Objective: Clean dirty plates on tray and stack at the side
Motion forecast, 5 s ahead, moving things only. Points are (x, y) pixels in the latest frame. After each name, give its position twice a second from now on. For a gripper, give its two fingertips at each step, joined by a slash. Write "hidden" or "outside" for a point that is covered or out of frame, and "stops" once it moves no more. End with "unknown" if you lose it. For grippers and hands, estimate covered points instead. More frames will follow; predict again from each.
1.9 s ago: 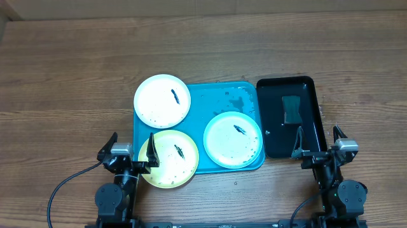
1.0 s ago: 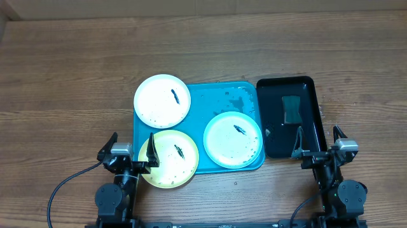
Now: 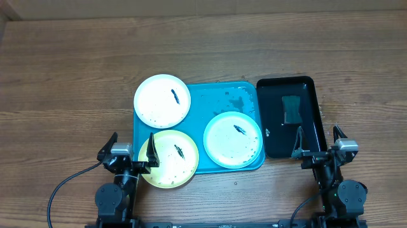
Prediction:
robot's left gripper: (117, 134)/(151, 134) (117, 134)/(151, 134) (120, 133)/(153, 135) (127, 133)/(158, 136) (132, 137)/(162, 142) (131, 124)/(164, 125) (187, 119)/(194, 118) (200, 122)/(211, 122) (202, 128)/(208, 128) stops
robot's right gripper: (298, 129)/(333, 127) (298, 129)/(333, 127) (298, 129)/(333, 127) (298, 129)/(329, 128) (295, 133)/(325, 135) (294, 116)/(328, 118) (281, 114)/(311, 117) (278, 111)/(308, 115) stops

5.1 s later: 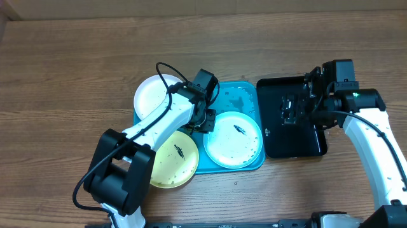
light blue plate: (233, 140) (233, 140) (233, 135) (231, 128) (230, 122) (230, 122) (230, 122) (230, 122) (230, 122) (227, 122) (221, 122)
robot's left gripper: (200, 128)/(206, 128) (203, 127)/(209, 128) (205, 129)/(205, 129) (200, 106)/(207, 108) (193, 102)/(214, 108) (209, 118)/(212, 117) (198, 130)/(213, 125) (204, 136)/(213, 133) (206, 138)/(211, 136) (203, 134)/(203, 133) (192, 125)/(194, 124)

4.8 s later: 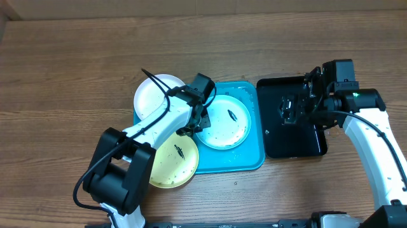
light blue plate: (222, 122) (221, 121) (225, 124) (227, 125) stops
robot's left gripper: (194, 128)/(194, 128) (192, 124)/(194, 124) (198, 126)/(198, 126) (198, 125)/(201, 124) (199, 124)/(200, 124) (199, 123)/(201, 123) (199, 123)/(201, 123) (202, 124)/(203, 124) (202, 124)/(203, 124) (198, 123)/(202, 123) (198, 124)/(202, 124)
robot's right gripper: (278, 111)/(308, 115) (278, 111)/(308, 115) (278, 111)/(308, 115) (278, 111)/(308, 115) (278, 111)/(308, 115) (278, 111)/(308, 115) (278, 111)/(308, 115) (278, 110)/(308, 113) (277, 109)/(305, 113) (281, 115)/(305, 118) (282, 104)/(303, 104)

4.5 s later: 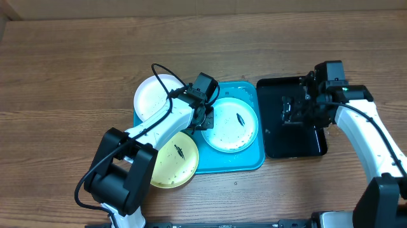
robot's right gripper: (281, 115)/(305, 118) (282, 104)/(303, 104) (281, 113)/(301, 113) (284, 113)/(299, 113) (290, 114)/(295, 113) (292, 112)/(293, 112) (294, 115)/(294, 115) (291, 116)/(291, 116) (289, 120)/(290, 120) (289, 122)/(290, 122) (289, 115)/(290, 115)

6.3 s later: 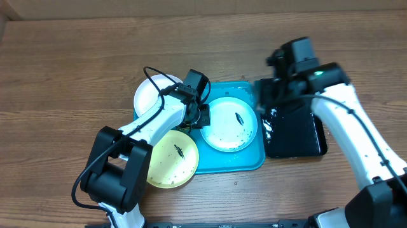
green sponge: (262, 97) (248, 105) (239, 114) (242, 120) (237, 125) (226, 126) (241, 109) (275, 110) (284, 112) (289, 113) (289, 114)
robot's right gripper: (260, 100)/(260, 100) (242, 113)/(242, 113) (242, 115)/(242, 114) (244, 119)/(245, 119) (237, 127)/(238, 127) (219, 131)/(219, 131) (237, 111)/(237, 111) (281, 112)/(281, 112) (286, 116)/(291, 116) (281, 111)/(298, 111) (282, 118)/(297, 119)

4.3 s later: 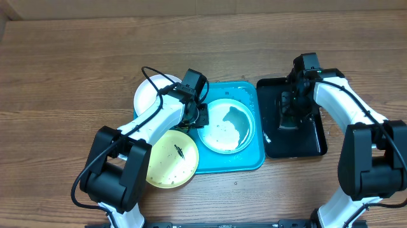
light blue plate: (226, 126) (226, 126) (226, 126) (226, 126) (226, 126) (226, 126) (226, 124) (225, 107) (231, 98) (257, 92) (280, 96)
green sponge: (289, 113) (289, 114) (290, 114) (295, 113) (299, 112) stops
robot's left gripper: (197, 123)/(201, 123) (197, 124)/(201, 123) (197, 124)/(201, 124) (197, 124)/(201, 124) (197, 125)/(201, 125) (198, 125)/(200, 125) (199, 121)/(199, 121) (198, 103)/(198, 103) (200, 94)/(200, 94) (230, 86)/(230, 86) (258, 88)/(258, 88)
robot's right gripper: (284, 114)/(294, 114) (283, 109)/(299, 110) (288, 118)/(293, 118) (293, 114)/(312, 116) (299, 86)/(326, 91) (331, 86)/(360, 99) stops

